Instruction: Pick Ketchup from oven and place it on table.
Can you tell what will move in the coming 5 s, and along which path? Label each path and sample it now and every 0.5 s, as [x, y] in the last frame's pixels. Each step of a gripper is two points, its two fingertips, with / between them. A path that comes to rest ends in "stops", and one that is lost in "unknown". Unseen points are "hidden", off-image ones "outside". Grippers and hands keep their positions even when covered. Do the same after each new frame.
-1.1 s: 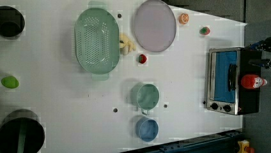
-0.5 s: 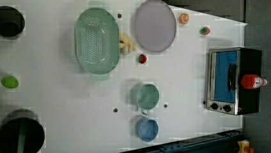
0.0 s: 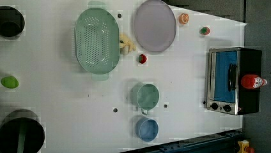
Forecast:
red ketchup bottle: [253, 82] [253, 82] [252, 85] [253, 82] [256, 73] [227, 50] [191, 71] [187, 75] [180, 73] stops
black robot gripper: outside outside [255, 77]/[257, 94] [254, 73]/[256, 90] [256, 64]/[261, 82] [219, 45]/[233, 61] [185, 67]/[196, 79] [182, 70]/[191, 82] [179, 68]/[187, 81] [217, 54]/[224, 72] [252, 44]/[257, 66]

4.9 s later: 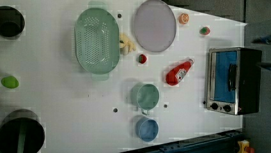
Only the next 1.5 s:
black robot gripper: [252, 42]/[257, 64] [249, 51]/[257, 72] [246, 59]/[256, 80] [244, 64]/[256, 84]

